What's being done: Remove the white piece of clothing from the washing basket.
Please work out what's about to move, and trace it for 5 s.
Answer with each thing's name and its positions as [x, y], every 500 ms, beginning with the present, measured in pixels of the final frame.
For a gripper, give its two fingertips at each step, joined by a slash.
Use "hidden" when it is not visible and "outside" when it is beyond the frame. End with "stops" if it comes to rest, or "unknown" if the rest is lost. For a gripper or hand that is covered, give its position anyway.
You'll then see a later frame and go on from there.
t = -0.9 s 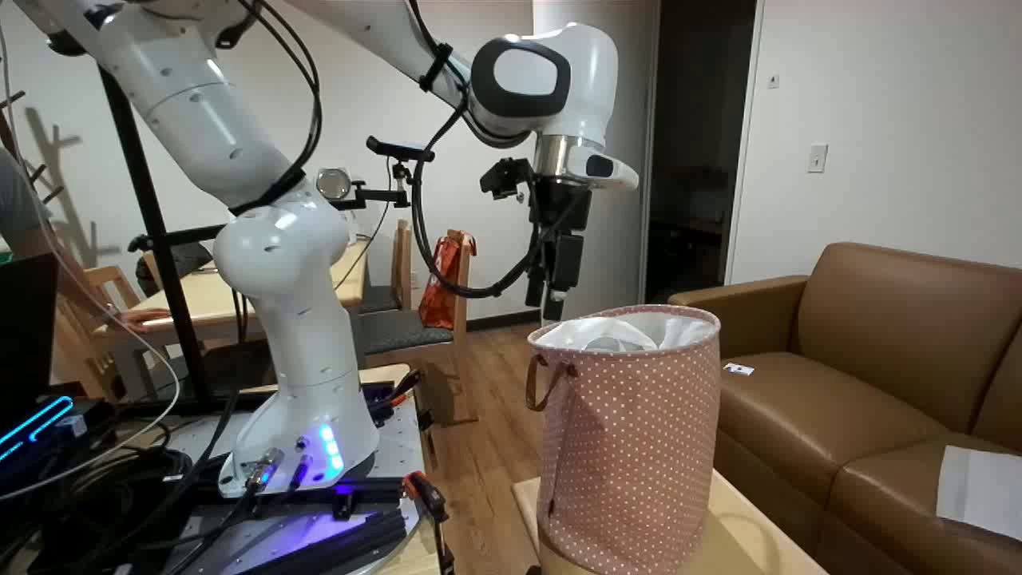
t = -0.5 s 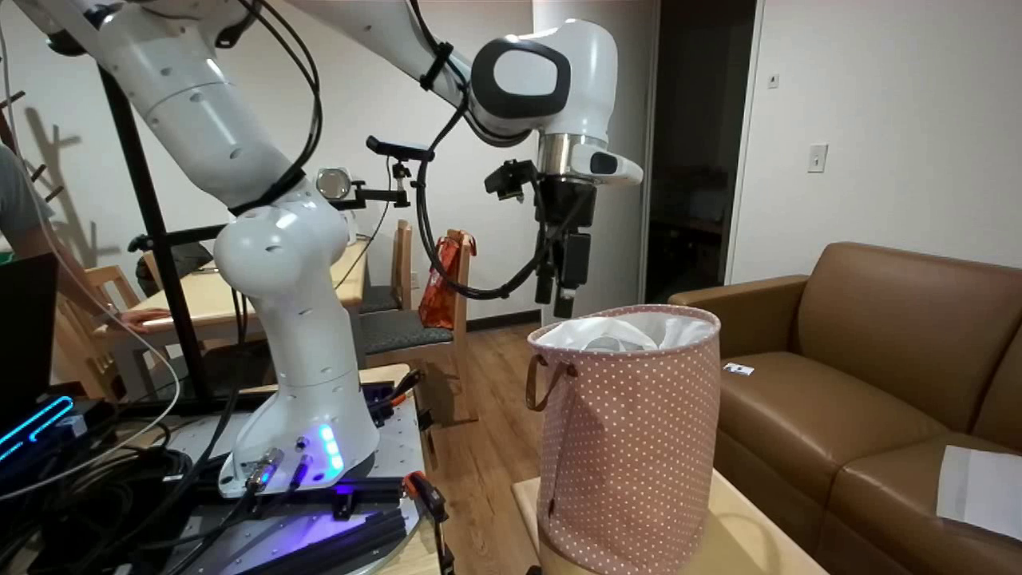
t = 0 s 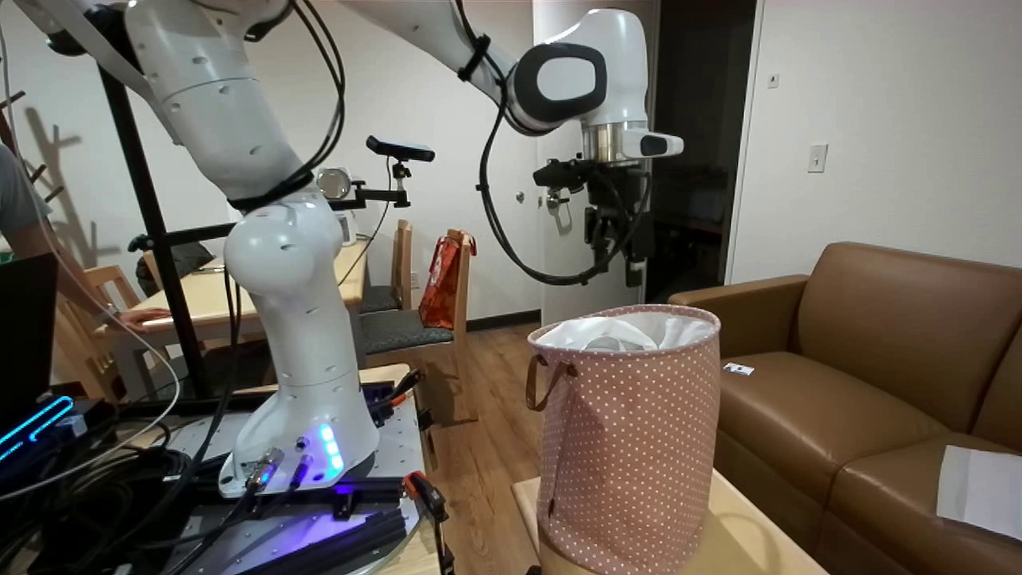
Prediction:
white shirt: [616, 377] [616, 377] [616, 377] [616, 377] [616, 380] [618, 381] [625, 378] [646, 359] [682, 311] [730, 242] [756, 306]
gripper: [632, 287]/[603, 275] [643, 285]/[611, 272] [637, 331]/[613, 314] [617, 361]/[603, 341] [595, 368]/[586, 347] [594, 372]/[591, 362] [622, 353]/[622, 352] [672, 318]/[671, 317] [728, 225]/[727, 224] [812, 117]/[810, 116] [921, 48]/[920, 47]

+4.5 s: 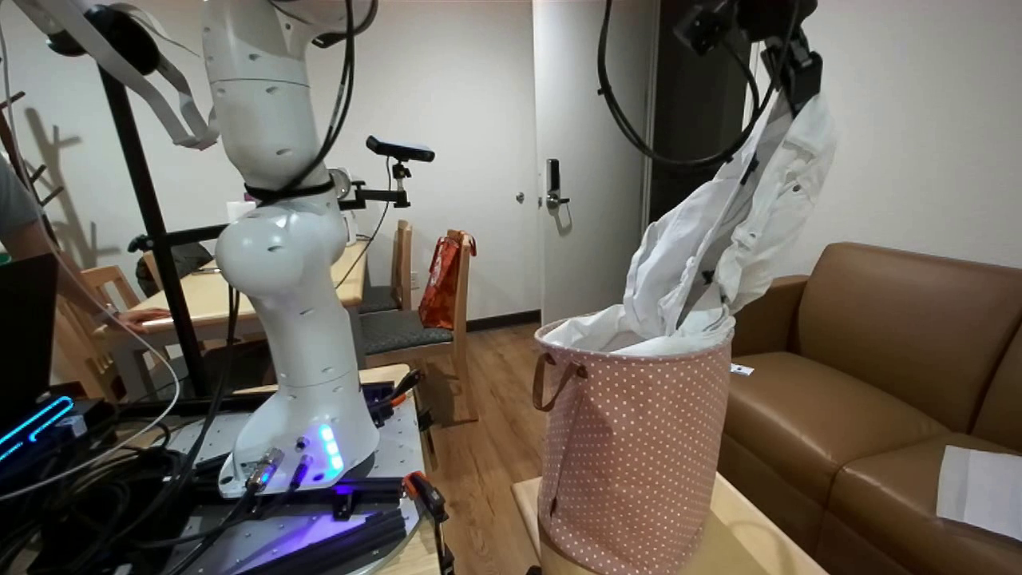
white shirt: [728, 238] [754, 302] [780, 366] [789, 441] [764, 514] [743, 538] [733, 546] [725, 549] stops
gripper: [805, 124]/[804, 123] [915, 48]/[914, 47] [889, 196]/[888, 194] [768, 333]/[767, 332] [757, 415]/[756, 413] [733, 454]/[733, 452] [751, 478]/[743, 462] [791, 464]/[760, 425] [820, 399]/[772, 357] [814, 305]/[762, 274] [763, 245]/[716, 221]

